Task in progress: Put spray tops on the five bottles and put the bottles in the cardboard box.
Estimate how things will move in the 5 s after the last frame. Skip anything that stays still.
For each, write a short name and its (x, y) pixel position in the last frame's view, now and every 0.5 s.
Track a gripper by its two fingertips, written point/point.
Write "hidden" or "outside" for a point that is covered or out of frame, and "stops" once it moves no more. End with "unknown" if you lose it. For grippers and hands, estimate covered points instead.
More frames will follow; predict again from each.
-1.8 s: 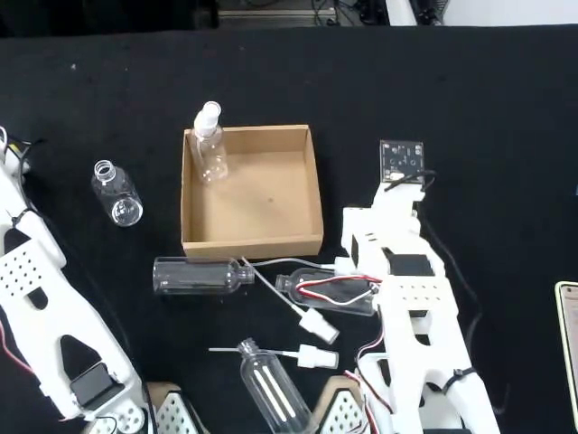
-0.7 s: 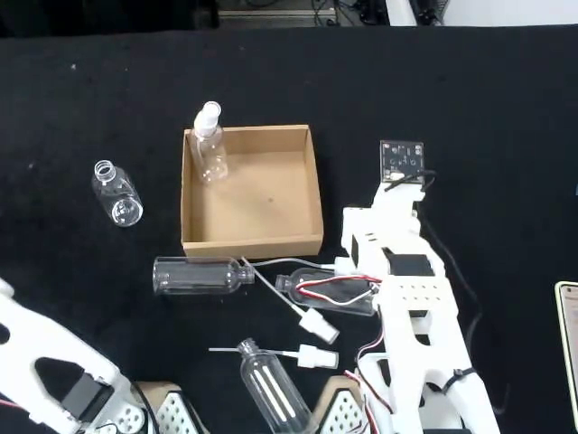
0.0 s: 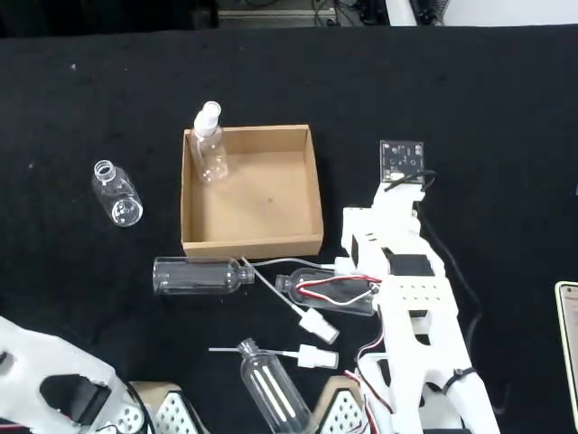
white spray top: hidden hidden (3, 110) (20, 98) (48, 104) (67, 127) (76, 141) (82, 147) (86, 150) (95, 154) (101, 158)
left gripper: outside outside (14, 89)/(0, 110) (38, 79)/(7, 98) (66, 87)/(34, 104) (83, 111)/(53, 125) (91, 126)/(62, 137) (98, 132)/(68, 142) (101, 135)/(72, 144) (110, 141)/(82, 149) (120, 142)/(87, 151)

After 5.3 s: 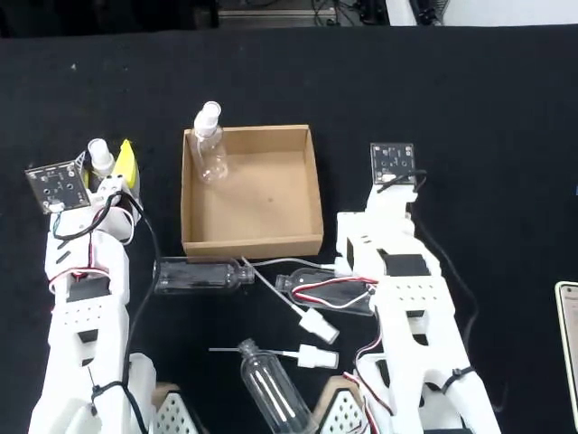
white spray top: (103, 161) (103, 162) (103, 163) (103, 163) (103, 163) (103, 163) (101, 163) (100, 162) (93, 163) (88, 163) (99, 160)
left gripper: (127, 140)/(85, 152) (126, 149)/(70, 165) (132, 172)/(71, 190) (120, 176)/(63, 194) (125, 177)/(67, 193) (134, 182)/(77, 197) (134, 180)/(78, 194) (133, 176)/(78, 190) (128, 173)/(78, 186) (126, 173)/(84, 183) (136, 172)/(94, 181)

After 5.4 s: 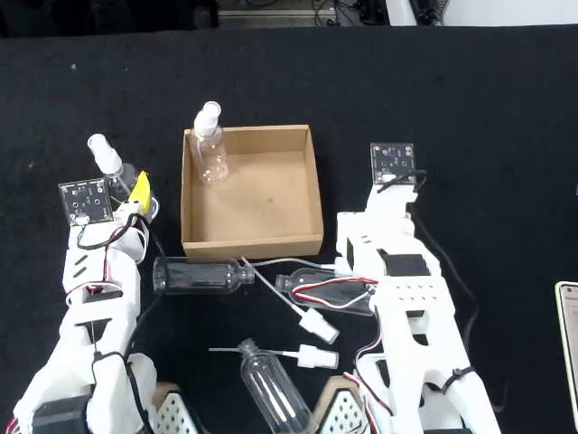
white spray top: (107, 158) (113, 144) (153, 138) (187, 136) (193, 143) (196, 153) (199, 155) (198, 157) (197, 159) stops
clear plastic bottle: (130, 190) (138, 179) (172, 176) (199, 175) (203, 181) (204, 189) stops
left gripper: (144, 172)/(102, 179) (152, 161)/(105, 165) (190, 160)/(141, 158) (219, 161)/(173, 155) (223, 167)/(180, 162) (224, 176)/(183, 170) (227, 178)/(184, 170) (227, 179)/(180, 171) (224, 179)/(173, 172) (214, 207)/(167, 197) (204, 231)/(165, 220)

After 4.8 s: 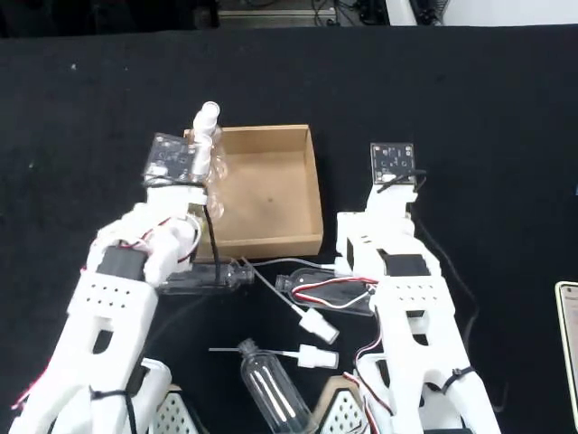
white spray top: (201, 161) (201, 161) (198, 158) (198, 158) (197, 145) stops
clear plastic bottle: (205, 193) (205, 193) (202, 190) (202, 190) (201, 183) stops
left gripper: (206, 228)/(163, 215) (201, 237)/(170, 228) (195, 239)/(173, 231) (195, 237)/(175, 231) (190, 237)/(170, 231) (190, 230)/(170, 225) (191, 251)/(171, 241) (194, 289)/(172, 273) (195, 317)/(173, 296) (188, 308)/(169, 287) (181, 299)/(166, 277)

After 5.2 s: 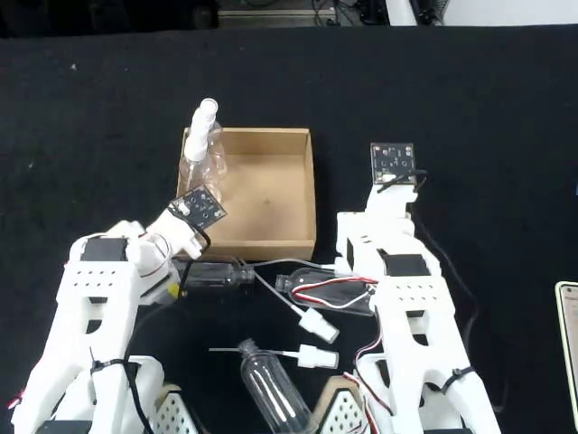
clear plastic bottle: (202, 272) (216, 284) (219, 288) (219, 288) (219, 291) (222, 290) (164, 274) (89, 254) (39, 265) (5, 297) (4, 291)
left gripper: (178, 295)/(164, 273) (187, 324)/(172, 298) (196, 311)/(180, 287) (213, 312)/(194, 285) (220, 312)/(200, 284) (221, 314)/(202, 285) (166, 300)/(144, 271) (99, 282)/(72, 253) (58, 289)/(27, 267) (35, 314)/(0, 303) (33, 296)/(0, 291)

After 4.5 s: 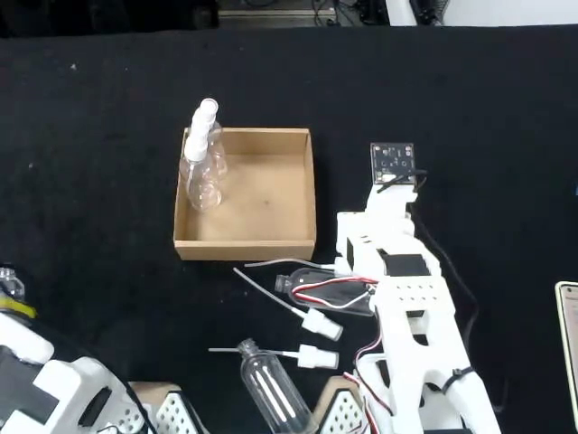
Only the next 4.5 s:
clear plastic bottle: (5, 297) (4, 291) (3, 291) (31, 269) (60, 248) (83, 231) (85, 231) stops
left gripper: (35, 314)/(0, 303) (33, 296)/(0, 291) (37, 304)/(0, 297) (59, 264)/(19, 264) (81, 224)/(37, 232) (99, 194)/(53, 207) (100, 199)/(53, 214) (101, 204)/(54, 220) stops
right gripper: (358, 269)/(377, 269) (358, 269)/(377, 269) (358, 269)/(377, 269) (364, 269)/(383, 266) (371, 269)/(388, 263) (376, 270)/(391, 260) (377, 273)/(388, 260) (377, 277)/(385, 260) (378, 286)/(385, 270) (379, 296)/(386, 279)

